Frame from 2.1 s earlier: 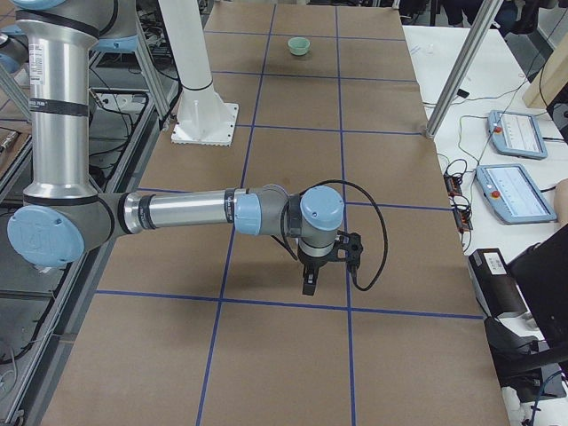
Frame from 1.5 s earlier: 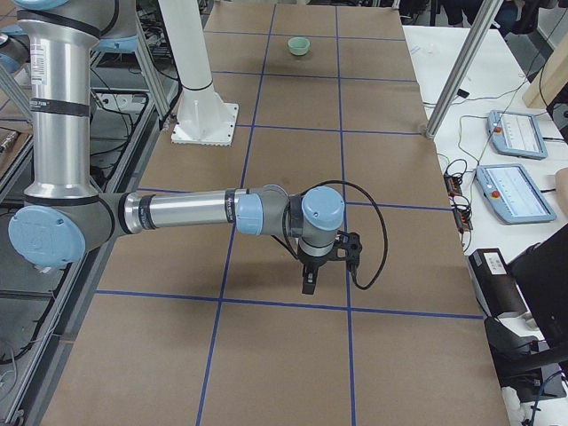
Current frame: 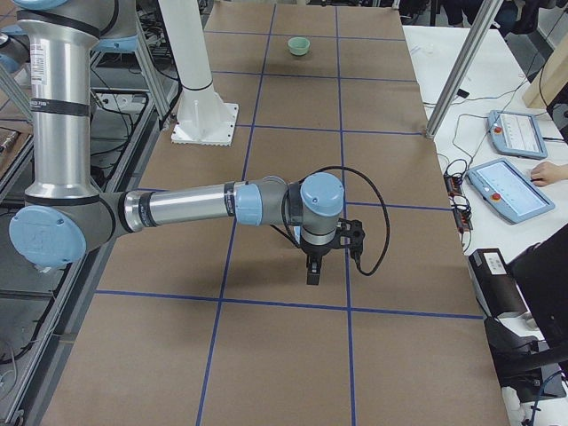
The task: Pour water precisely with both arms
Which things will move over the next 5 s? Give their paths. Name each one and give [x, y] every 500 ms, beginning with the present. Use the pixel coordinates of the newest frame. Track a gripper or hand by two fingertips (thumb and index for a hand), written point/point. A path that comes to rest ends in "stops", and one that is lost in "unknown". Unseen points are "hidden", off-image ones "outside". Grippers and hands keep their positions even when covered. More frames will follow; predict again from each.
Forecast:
pale green bowl: [299, 46] [299, 46] [299, 46] [299, 47] [299, 48] [303, 59] [309, 78] [316, 98] [321, 113] [323, 121] [324, 123]
human hand: [533, 184]/[531, 178] [538, 178]/[535, 173] [541, 175]/[539, 170] outside outside outside outside outside outside outside outside
robot's left gripper: [324, 4]/[323, 9] [312, 21]/[312, 26] [305, 31]/[304, 37] [301, 39]/[299, 45] [300, 45]/[300, 46] [305, 44]/[305, 44] [321, 46]/[321, 46] [317, 87]/[317, 87] [316, 109]/[316, 109] [318, 116]/[318, 116] [319, 116]/[322, 119]

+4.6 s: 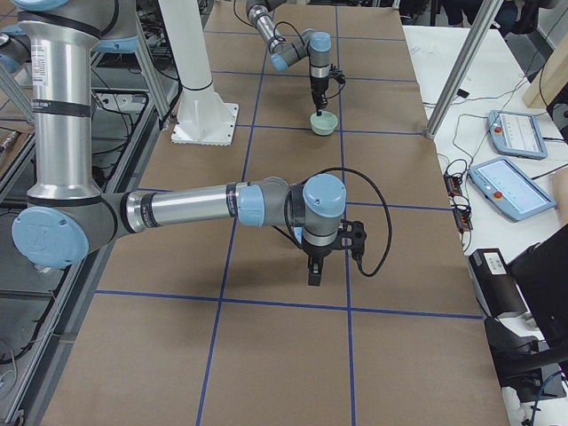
robot's left gripper: [319, 117]/[319, 117] [319, 113]/[323, 118] [321, 88]/[329, 96] [320, 78]/[327, 85] [320, 74]/[328, 82] [314, 63]/[319, 73] [312, 61]/[316, 71] [312, 63]/[316, 73] stops
robot's right gripper: [315, 249]/[314, 280] [318, 246]/[317, 277] [319, 231]/[316, 260] [303, 222]/[295, 246] [292, 214]/[284, 239] [291, 212]/[283, 234] [289, 219]/[283, 239] [295, 221]/[290, 241] [300, 225]/[296, 243] [303, 225]/[299, 243] [305, 227]/[301, 245]

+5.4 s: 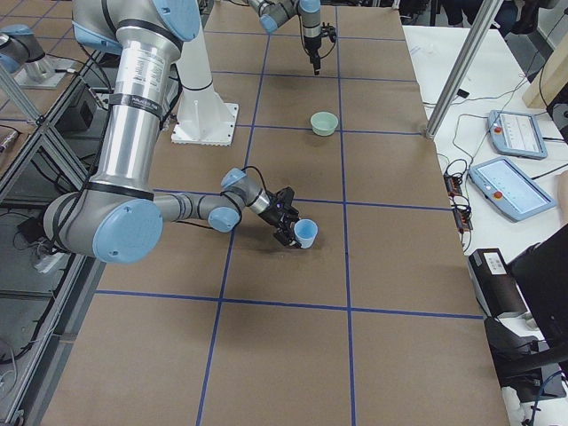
light blue cup: [305, 233] [305, 233] [305, 233] [305, 233] [306, 233] [312, 231] [319, 228] [326, 218] [334, 185] [341, 153] [335, 137]
robot's left gripper: [313, 66]/[317, 76] [313, 66]/[317, 76] [313, 66]/[317, 76] [313, 66]/[317, 76] [313, 66]/[317, 76] [313, 66]/[317, 76] [313, 66]/[317, 76] [313, 66]/[317, 76] [313, 65]/[317, 76] [314, 64]/[317, 75] [321, 53]/[322, 64]
robot's right gripper: [305, 228]/[301, 246] [306, 229]/[301, 247] [306, 230]/[301, 248] [306, 230]/[302, 248] [307, 230]/[303, 248] [309, 232]/[304, 250] [315, 232]/[311, 245] [329, 221]/[328, 235] [339, 192]/[343, 205] [340, 155]/[350, 165] [332, 121]/[343, 130]

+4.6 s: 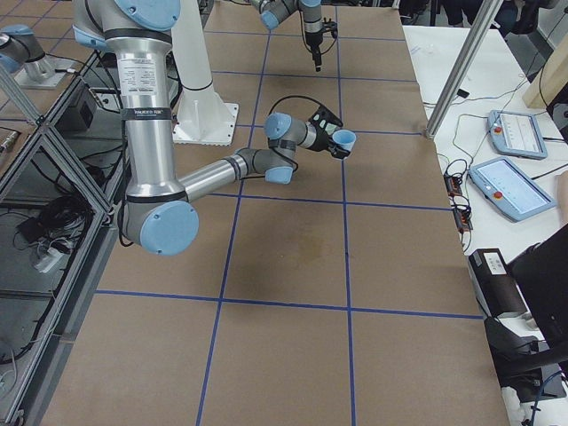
light blue cup: [343, 143] [331, 135] [319, 127] [307, 119] [306, 118] [307, 118] [311, 117] [314, 117] stops
robot's left gripper: [315, 62]/[318, 73] [323, 48]/[323, 59] [325, 41]/[324, 52] stops
robot's right gripper: [339, 145]/[349, 155] [326, 115]/[337, 124] [309, 111]/[320, 118] [302, 116]/[313, 123] [302, 119]/[313, 125] [303, 118]/[315, 123] [307, 119]/[318, 123] [310, 119]/[322, 123] stops

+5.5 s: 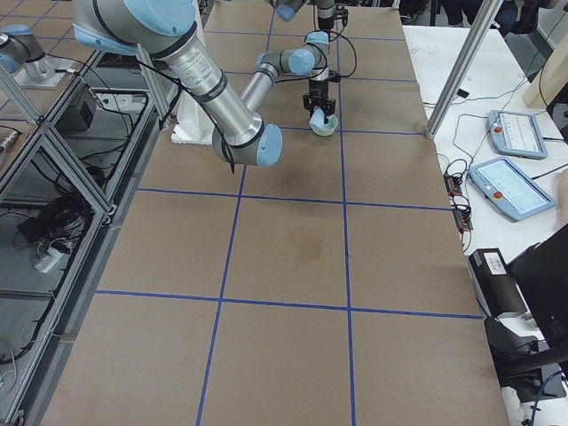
light blue cup: [318, 118] [328, 104] [338, 111] [345, 161] [351, 210] [339, 240] [334, 253] [331, 257] [328, 260] [328, 264] [327, 265]
robot's right gripper: [313, 120]/[325, 124] [315, 103]/[326, 109] [341, 99]/[347, 111] [366, 149]/[362, 163] [355, 215]/[345, 228] [345, 249]/[332, 262] [339, 256]/[326, 268] [333, 261]/[320, 272] [334, 261]/[321, 272] [333, 264]/[321, 275] [333, 266]/[320, 277]

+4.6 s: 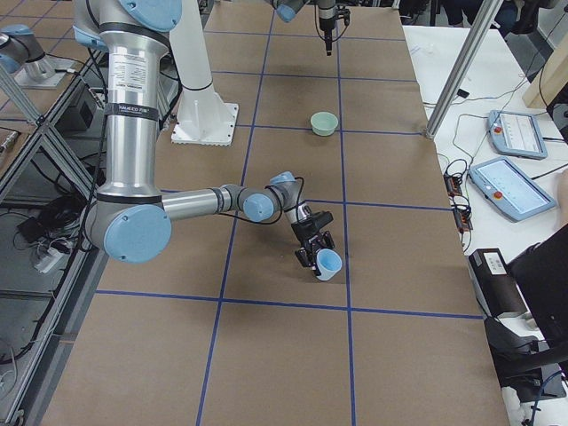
robot's left gripper: [329, 46]/[329, 57] [329, 46]/[329, 57] [329, 46]/[329, 57] [329, 46]/[329, 57] [329, 46]/[329, 57] [329, 46]/[329, 57] [330, 46]/[331, 58] [330, 65]/[333, 74] [326, 98]/[330, 106] [322, 109]/[326, 118] [319, 114]/[322, 121]
robot's right gripper: [333, 265]/[320, 276] [332, 267]/[320, 277] [333, 266]/[318, 278] [334, 262]/[317, 275] [327, 255]/[310, 269] [316, 248]/[299, 263] [310, 214]/[294, 227] [332, 195]/[323, 207] [348, 198]/[346, 214] [358, 205]/[360, 226] [360, 208]/[362, 230]

